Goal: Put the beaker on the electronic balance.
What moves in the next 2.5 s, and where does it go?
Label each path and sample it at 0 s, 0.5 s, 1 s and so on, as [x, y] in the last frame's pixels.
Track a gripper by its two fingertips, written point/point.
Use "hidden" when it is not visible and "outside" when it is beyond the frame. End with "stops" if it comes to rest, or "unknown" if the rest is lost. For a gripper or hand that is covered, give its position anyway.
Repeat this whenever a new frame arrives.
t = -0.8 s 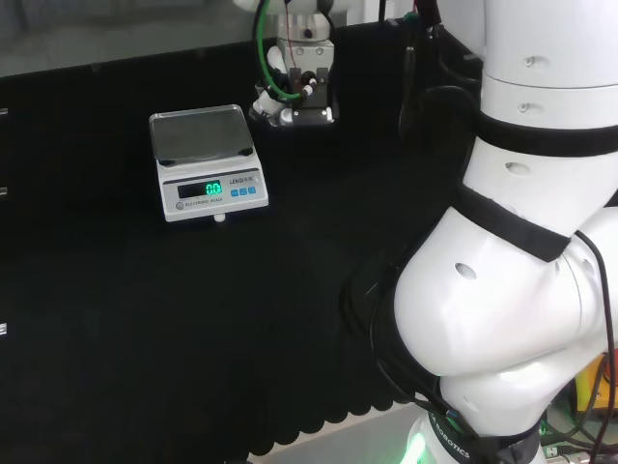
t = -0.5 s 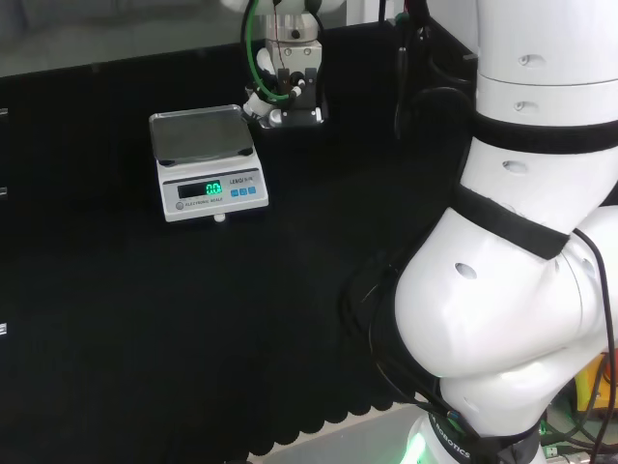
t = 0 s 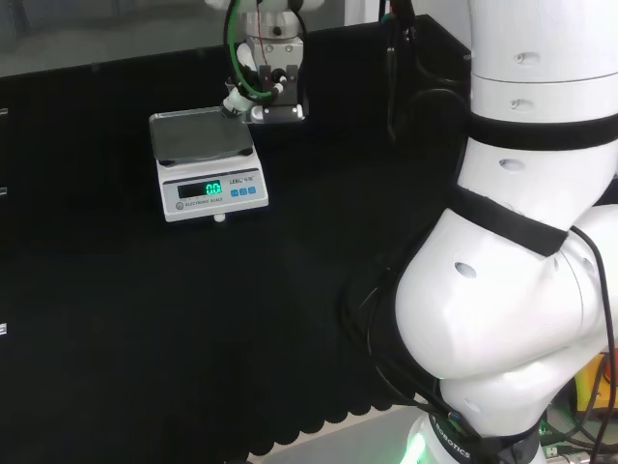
clear glass beaker: [260, 130] [233, 130] [214, 135] [200, 141] stops
robot gripper: [248, 130]/[273, 128] [221, 130]/[246, 128] [202, 135]/[227, 133] [188, 141]/[213, 139] [182, 141]/[214, 138] [180, 135]/[221, 132]

